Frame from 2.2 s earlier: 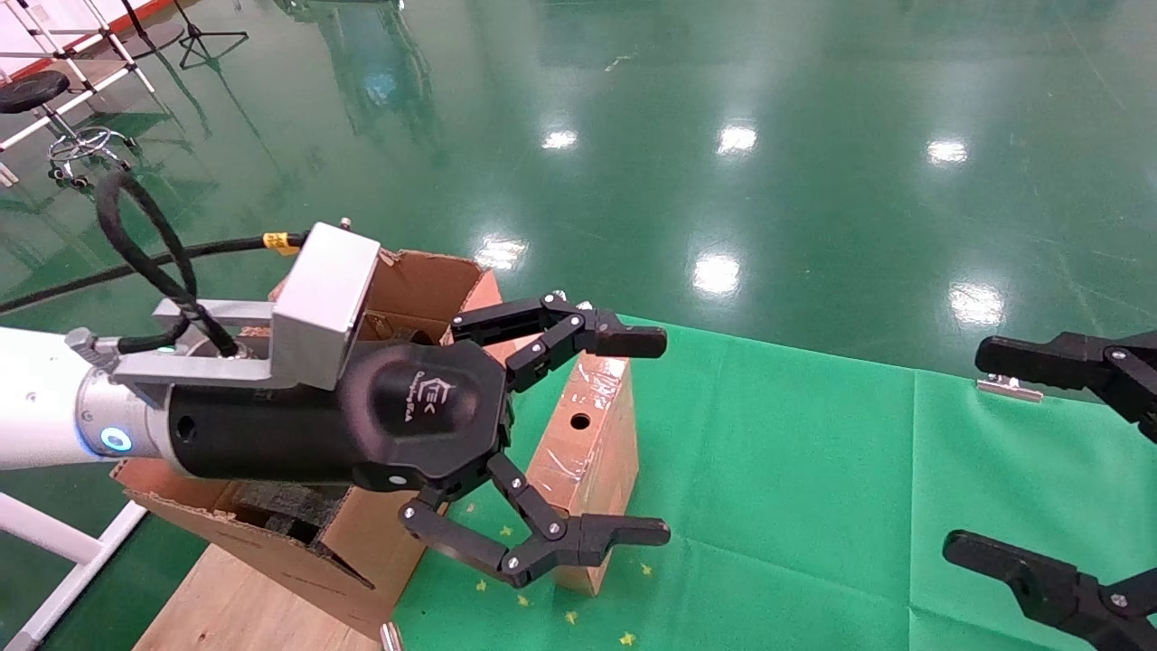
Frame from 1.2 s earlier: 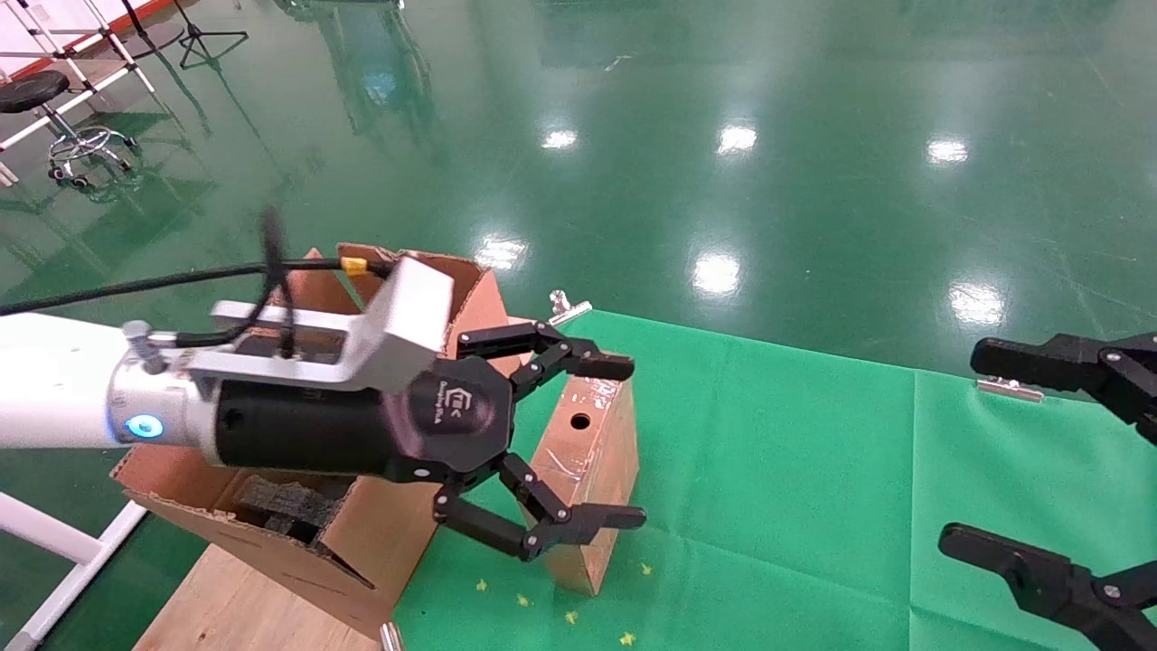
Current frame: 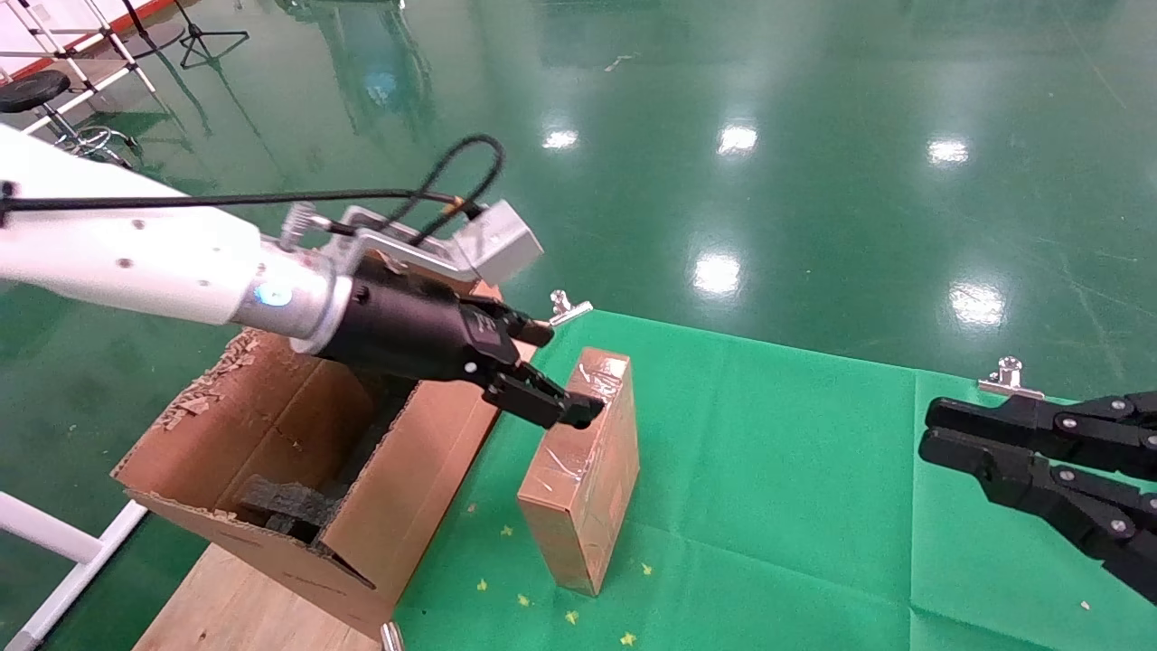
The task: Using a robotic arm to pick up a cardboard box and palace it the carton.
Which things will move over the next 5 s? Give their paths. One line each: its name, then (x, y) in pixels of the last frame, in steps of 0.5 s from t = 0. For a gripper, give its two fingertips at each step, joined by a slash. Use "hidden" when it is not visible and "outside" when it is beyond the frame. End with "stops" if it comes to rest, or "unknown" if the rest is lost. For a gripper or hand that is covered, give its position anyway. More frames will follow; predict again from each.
small brown cardboard box: (582, 470) (582, 470) (582, 470) (581, 470) (579, 470) (570, 431) (547, 314) (386, 266) (273, 314) (274, 379) (285, 409)
robot's left gripper: (597, 411)/(564, 348) (618, 428)/(576, 373) (621, 453)/(580, 395) (614, 456)/(576, 395) (616, 452)/(581, 398) (613, 435)/(591, 401) (556, 249)/(541, 232) (351, 132)/(335, 117) (288, 271)/(273, 260) (279, 326)/(265, 315) (289, 372)/(276, 362)
robot's right gripper: (1106, 503)/(1112, 463) (1105, 487)/(1107, 477) (1105, 487)/(1107, 477) (1106, 487)/(1107, 476) (1106, 507)/(1114, 459) (1123, 555)/(1141, 429) (1152, 596)/outside outside stops

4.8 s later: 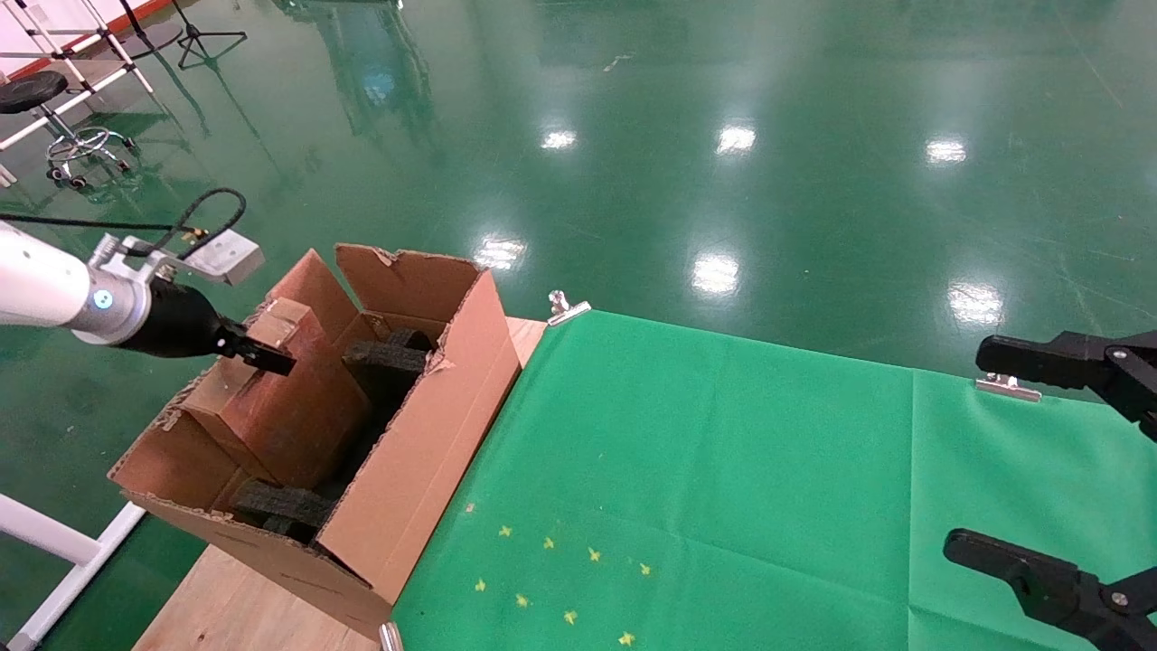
small brown cardboard box: (282, 398) (289, 427) (293, 432) (312, 437) (340, 453) (349, 465) stops
robot's left gripper: (286, 351)/(272, 341) (297, 396)/(285, 387) (305, 402)/(291, 393) (309, 397)/(284, 382) (347, 320)/(309, 292) (364, 290)/(323, 257) (388, 292)/(348, 257) (471, 290)/(438, 246) (551, 313)/(524, 252) (621, 384)/(604, 288) (660, 526)/(661, 363)

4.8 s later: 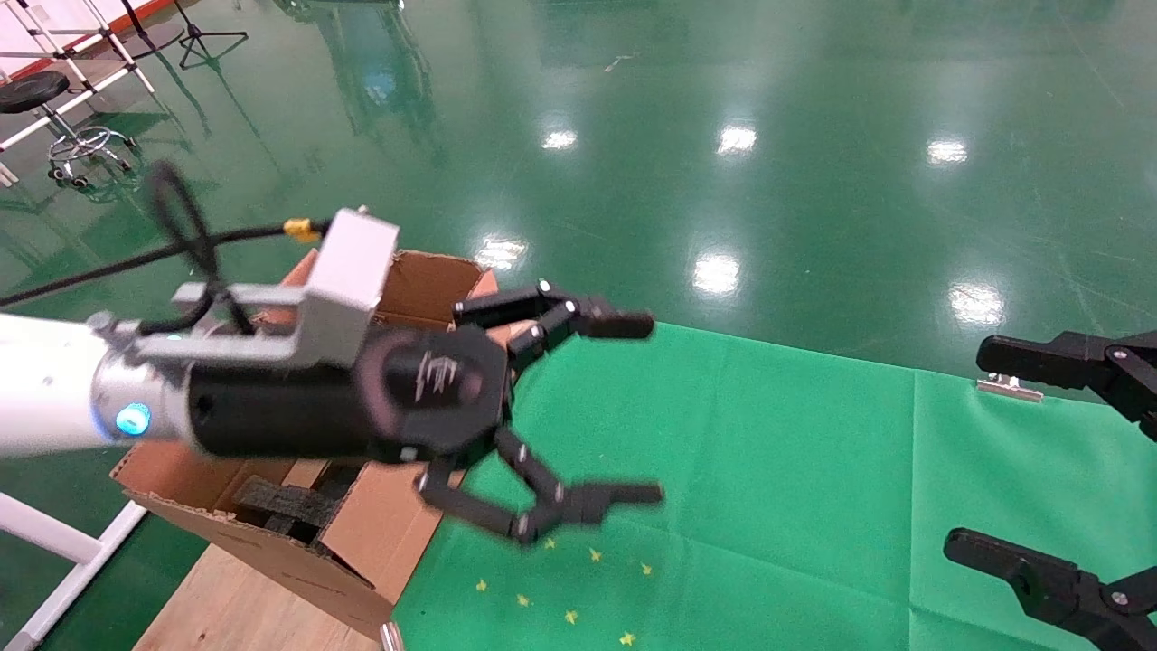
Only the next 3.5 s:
robot's left gripper: (652, 471)/(646, 334) (661, 542)/(665, 371) (659, 523)/(660, 361) stops

